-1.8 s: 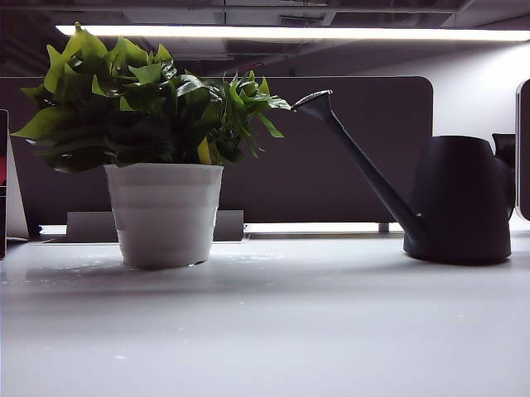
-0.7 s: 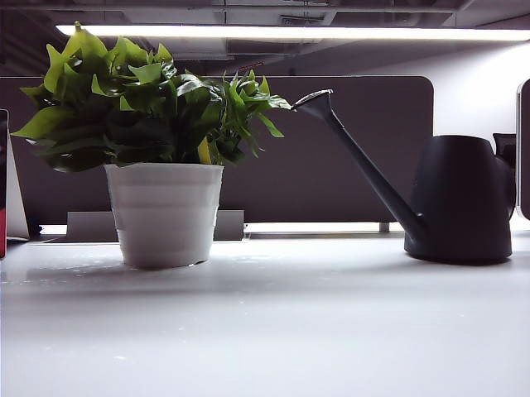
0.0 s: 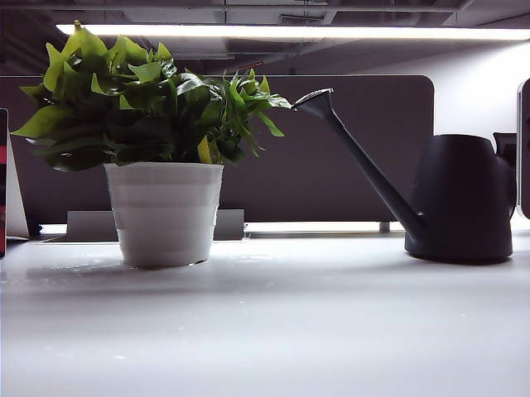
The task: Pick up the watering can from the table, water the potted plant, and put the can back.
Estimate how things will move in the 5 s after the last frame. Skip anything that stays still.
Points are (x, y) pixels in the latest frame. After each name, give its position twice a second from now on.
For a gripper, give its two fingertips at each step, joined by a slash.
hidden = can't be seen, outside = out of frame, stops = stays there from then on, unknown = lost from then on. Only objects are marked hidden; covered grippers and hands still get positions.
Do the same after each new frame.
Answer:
black watering can: (444, 192) (444, 192) (434, 192) (421, 192) (429, 187) (435, 117) (407, 66) (387, 65) (373, 72) (369, 74) (360, 74)
robot's left gripper: outside outside outside outside outside (148, 19)/outside (105, 14)/(161, 11) outside (61, 12)/(114, 6) (72, 14)/(123, 2) (75, 14)/(126, 0)
robot's right gripper: outside (499, 179)/outside (485, 189)/(493, 185) (479, 187)/(482, 186) (482, 170)/(485, 169) (499, 126)/(502, 125) (460, 37)/(464, 37) (420, 15)/(423, 13) (416, 17)/(418, 15) (413, 12)/(415, 10) (405, 14)/(407, 12)

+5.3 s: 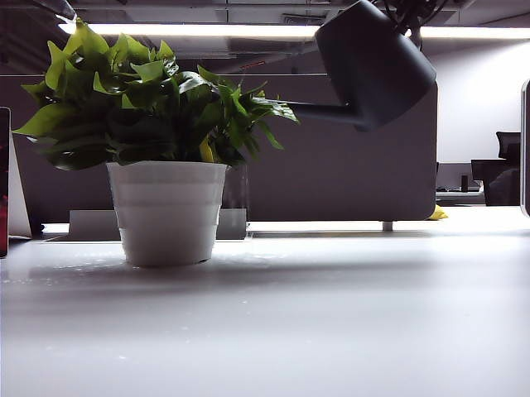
black watering can: (354, 74) (358, 71) (355, 70) (356, 71) (356, 71) (358, 72) (356, 67) (347, 54) (348, 70) (378, 132) (401, 182)
robot's left gripper: (75, 16)/(127, 2) (75, 16)/(127, 2) (75, 16)/(127, 2) (75, 16)/(127, 2) (76, 18)/(127, 4) (76, 18)/(127, 4) (76, 18)/(127, 4) (76, 17)/(128, 3) (84, 13)/outside outside (136, 8)/outside
robot's right gripper: (397, 9)/(398, 6) (397, 4)/(398, 1) (394, 2)/outside (394, 2)/outside (394, 1)/outside (399, 4)/(401, 1) (416, 18)/(419, 16) (406, 35)/(409, 34) (401, 59)/(404, 59) (451, 126)/(455, 126) (485, 177)/(489, 177)

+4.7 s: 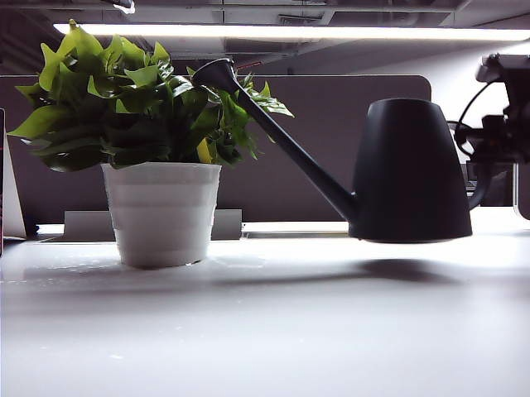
black watering can: (393, 165) (406, 192) (408, 194) (402, 195) stops
robot's left gripper: (132, 4)/outside (137, 12)/outside (139, 16)/outside (136, 22)/outside (136, 22)/outside (132, 14)/outside outside outside outside outside outside
robot's right gripper: (467, 153)/(471, 152) (493, 184)/(497, 184) (485, 167)/(489, 166) (480, 187)/(484, 186) (461, 175)/(493, 174) (498, 140)/(501, 140) outside outside outside outside outside

